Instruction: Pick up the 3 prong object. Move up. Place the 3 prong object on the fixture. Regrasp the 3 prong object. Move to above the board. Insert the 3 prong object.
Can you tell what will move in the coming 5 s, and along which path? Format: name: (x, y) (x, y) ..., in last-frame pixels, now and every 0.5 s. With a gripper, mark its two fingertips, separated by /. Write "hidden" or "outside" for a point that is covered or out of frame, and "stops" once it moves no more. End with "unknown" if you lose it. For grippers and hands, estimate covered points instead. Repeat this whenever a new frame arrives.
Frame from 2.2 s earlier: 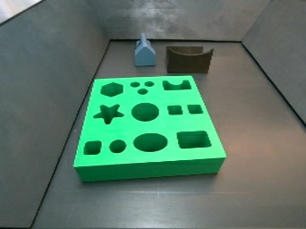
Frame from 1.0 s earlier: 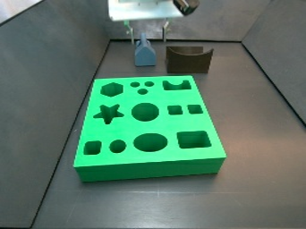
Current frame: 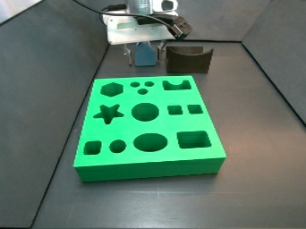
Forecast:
blue three-prong object: (145, 51) (144, 51) (145, 51) (146, 43) (146, 31) (146, 12) (147, 1) (156, 0) (170, 0) (183, 0) (194, 1)
gripper: (158, 60)/(133, 63) (151, 61)/(140, 62) (152, 61)/(141, 62) (153, 52)/(142, 54) (154, 41)/(142, 42) (154, 21)/(141, 23) (154, 2)/(140, 3) (166, 2)/(151, 2) (181, 1)/(166, 1) (192, 1)/(177, 2) (206, 10)/(190, 11)

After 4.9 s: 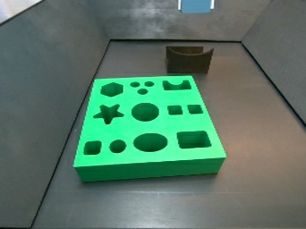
blue three-prong object: (194, 0) (193, 3) (193, 8) (192, 16) (191, 38) (191, 45) stops
gripper: (205, 10)/(189, 11) (205, 10)/(189, 11) (205, 9)/(189, 9) (203, 19)/(187, 18) (200, 45)/(186, 45) (200, 50)/(186, 50) (210, 48)/(178, 47) (217, 20)/(182, 19) outside outside outside

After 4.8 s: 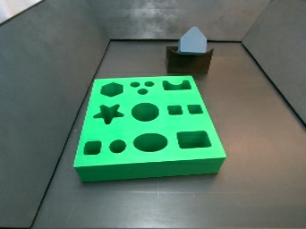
blue three-prong object: (191, 46) (191, 46) (191, 46) (191, 46) (191, 46) (191, 46) (191, 46) (191, 41) (192, 29) (193, 17) (190, 5)
gripper: outside outside outside outside outside outside (214, 20)/(181, 20) (209, 43)/(179, 43) (200, 43)/(186, 43) (201, 22)/(186, 22) outside

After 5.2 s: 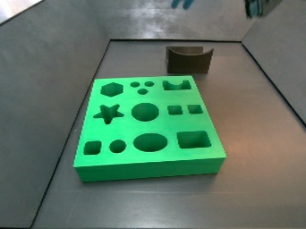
blue three-prong object: (189, 0) hidden hidden hidden (156, 0) (154, 0) (158, 2) (155, 13) (152, 20) (149, 26) (145, 32)
gripper: outside outside outside outside outside outside outside outside (163, 8)/(146, 4) (158, 17)/(143, 12) (154, 27)/(141, 22)

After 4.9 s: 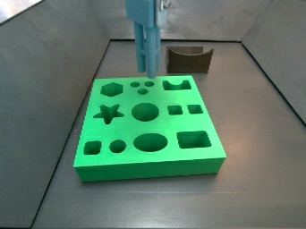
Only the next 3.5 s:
blue three-prong object: (146, 31) (143, 39) (138, 46) (136, 49) (138, 49) (138, 49) (138, 51) (141, 63)
gripper: (155, 24)/(141, 19) (152, 31)/(139, 25) (146, 38)/(134, 31) (144, 42)/(132, 35) (146, 42)/(134, 35) (146, 42)/(133, 35) (145, 43)/(133, 36) (147, 60)/(137, 52)

